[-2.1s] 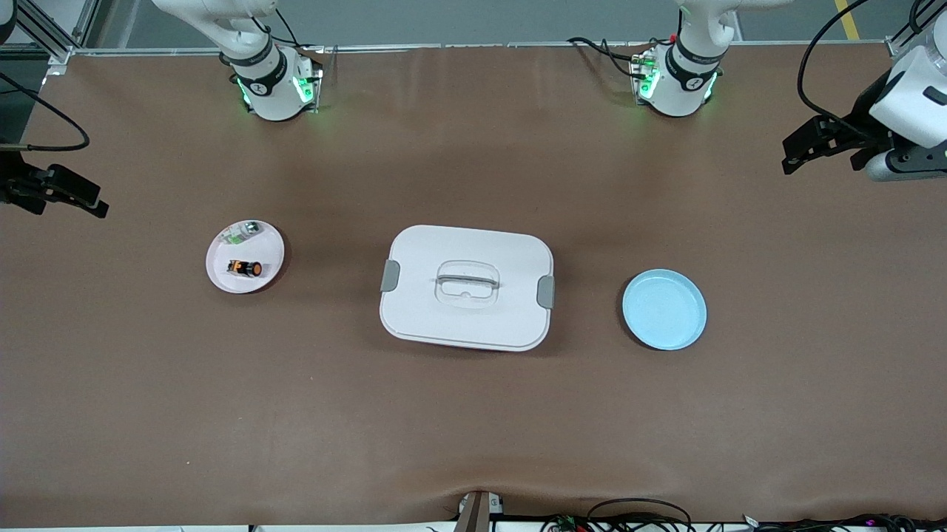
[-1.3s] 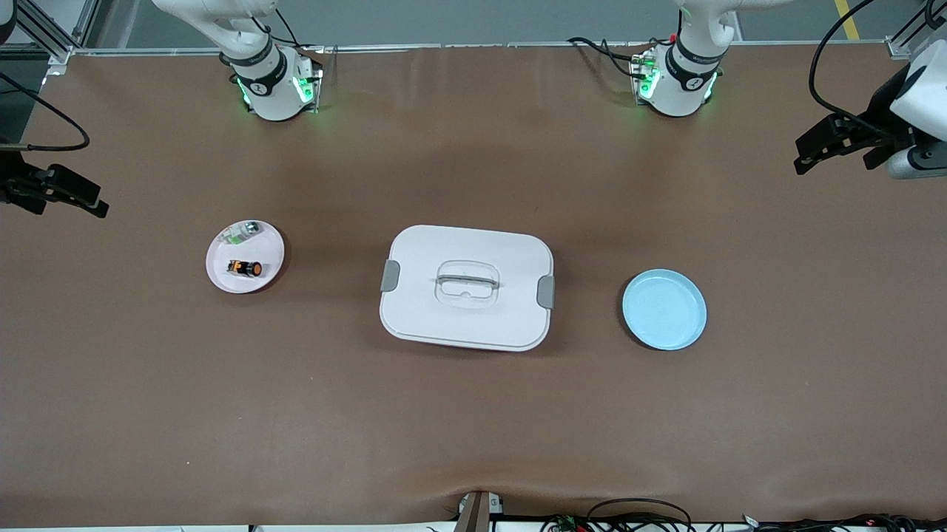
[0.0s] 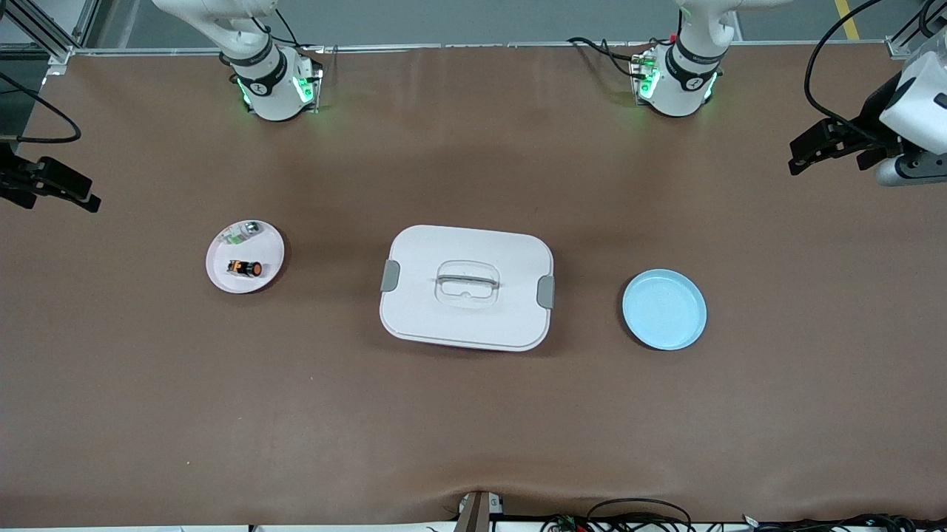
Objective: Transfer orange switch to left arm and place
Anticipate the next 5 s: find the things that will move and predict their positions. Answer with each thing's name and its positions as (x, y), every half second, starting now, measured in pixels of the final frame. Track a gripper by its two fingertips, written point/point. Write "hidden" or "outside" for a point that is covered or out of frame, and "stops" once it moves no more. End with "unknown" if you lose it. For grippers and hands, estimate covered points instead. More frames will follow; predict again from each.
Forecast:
robot's left gripper: (793, 170)/(856, 165) (791, 173)/(854, 168) (792, 173)/(854, 168) (792, 172)/(854, 168) (789, 172)/(852, 168) (786, 174)/(849, 170) (782, 179)/(844, 176) stops
robot's right gripper: (36, 203)/(96, 207) (73, 218)/(128, 220) (130, 251)/(179, 252) (170, 263)/(213, 265) (201, 259)/(240, 261) (211, 265)/(247, 268) (217, 267)/(253, 270) (222, 268)/(257, 271) (224, 267)/(259, 270) (227, 264)/(261, 267) (233, 265)/(259, 267)

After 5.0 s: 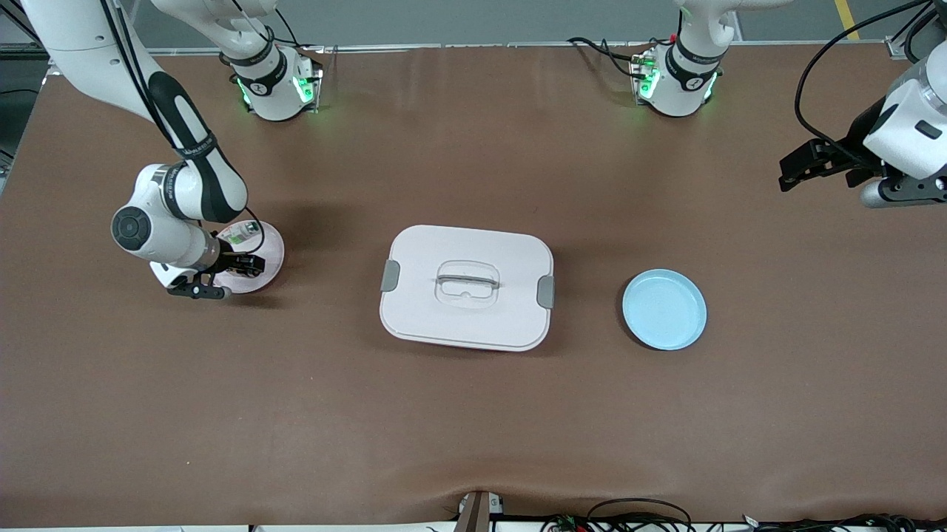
orange and black switch: (246, 267) (247, 266) (240, 254) (254, 236) (309, 224) (376, 215) (442, 206) (471, 206) (487, 207) (494, 206) (498, 204)
robot's left gripper: (784, 186)/(845, 182) (783, 186)/(844, 183) (783, 186)/(844, 183) (782, 186)/(843, 183) (769, 186)/(828, 184) (721, 182)/(774, 180) (659, 191)/(708, 189) (605, 203)/(648, 206) (569, 206)/(605, 214) (540, 202)/(573, 214) (515, 208)/(547, 222)
robot's right gripper: (232, 265)/(259, 267) (235, 266)/(262, 268) (227, 256)/(255, 256) (220, 231)/(254, 235) (287, 204)/(320, 217) (369, 193)/(396, 213) (441, 189)/(463, 215) (479, 194)/(495, 224) (492, 201)/(505, 233) (500, 202)/(513, 234) (502, 200)/(515, 233)

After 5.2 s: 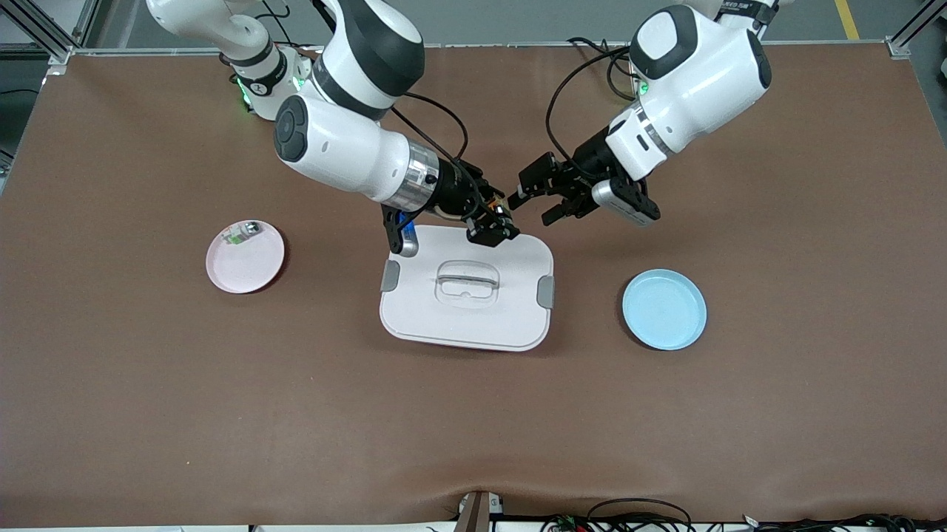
orange and black switch: (499, 204) (499, 204) (499, 204) (499, 205) (499, 206) (504, 216) (519, 233) (553, 255) (617, 272) (667, 270) (712, 275)
robot's left gripper: (510, 206)/(541, 221) (497, 207)/(528, 221) (488, 206)/(518, 220) (482, 211)/(505, 222) (483, 214)/(499, 221) (488, 218)/(504, 225) (498, 225)/(513, 231) (535, 249)/(549, 254) (599, 267)/(615, 271) (653, 257)/(672, 263) (708, 264)/(727, 275)
robot's right gripper: (503, 200)/(516, 232) (503, 200)/(516, 232) (503, 200)/(516, 232) (503, 200)/(516, 232) (503, 201)/(516, 233) (502, 199)/(518, 237) (498, 199)/(514, 242) (461, 191)/(484, 231) (379, 196)/(414, 224) (312, 205)/(356, 220) (241, 218)/(288, 224)

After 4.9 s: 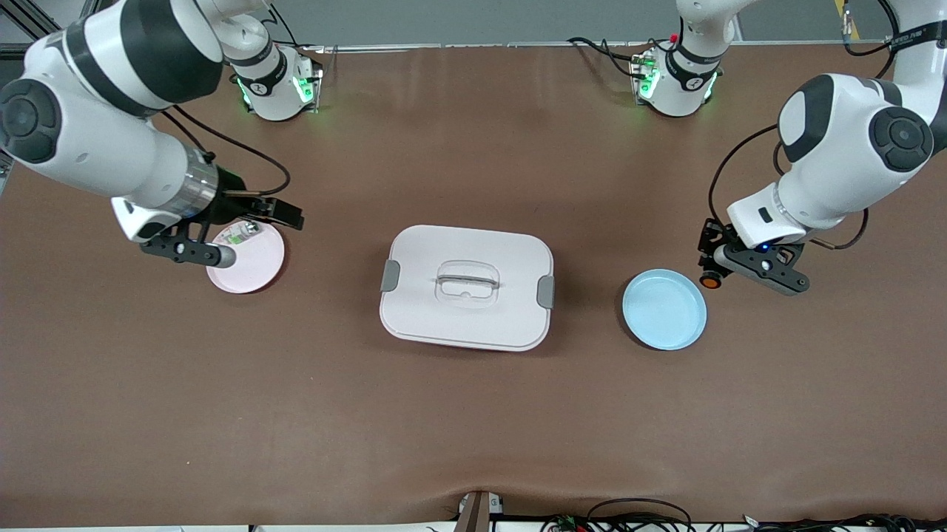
orange and black switch: (712, 273) (715, 279) (718, 285) (708, 291) (680, 300) (667, 304) stops
robot's left gripper: (702, 263)/(722, 272) (722, 268)/(738, 282) (725, 273)/(736, 289) (715, 287)/(723, 303) (678, 295)/(681, 312) (666, 295)/(667, 311) (670, 296)/(674, 317) (694, 304)/(707, 343) (750, 310)/(781, 353) (782, 310)/(832, 345) (788, 298)/(845, 309)
robot's right gripper: (253, 216)/(300, 223) (206, 225)/(255, 229) (136, 237)/(185, 240) (81, 240)/(137, 244) (46, 221)/(104, 227) (43, 216)/(102, 222) (44, 217)/(103, 222) (45, 219)/(105, 223) (37, 219)/(97, 223) (18, 215)/(78, 222) (22, 214)/(82, 220)

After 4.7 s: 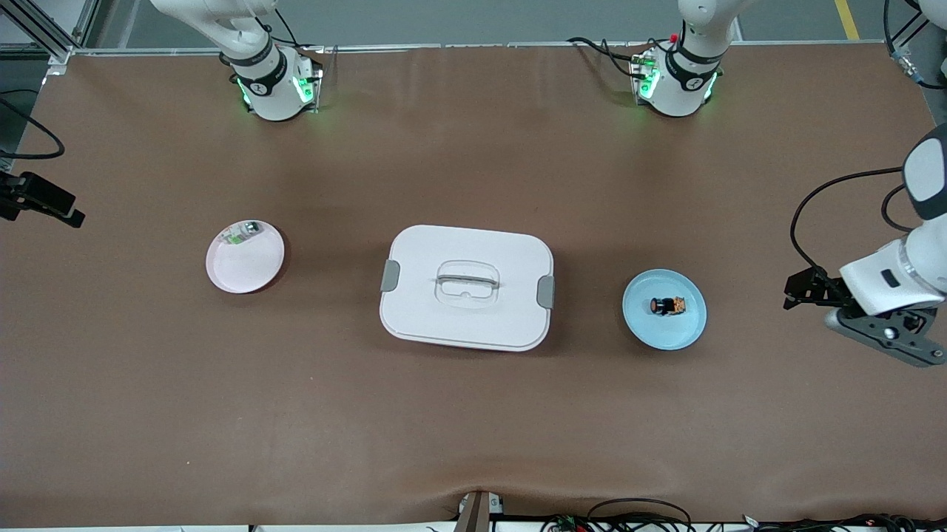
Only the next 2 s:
robot's left gripper: (788, 306)/(844, 331) (781, 293)/(836, 295) (816, 290)/(873, 287) (824, 236)/(889, 229) (804, 187)/(867, 184)

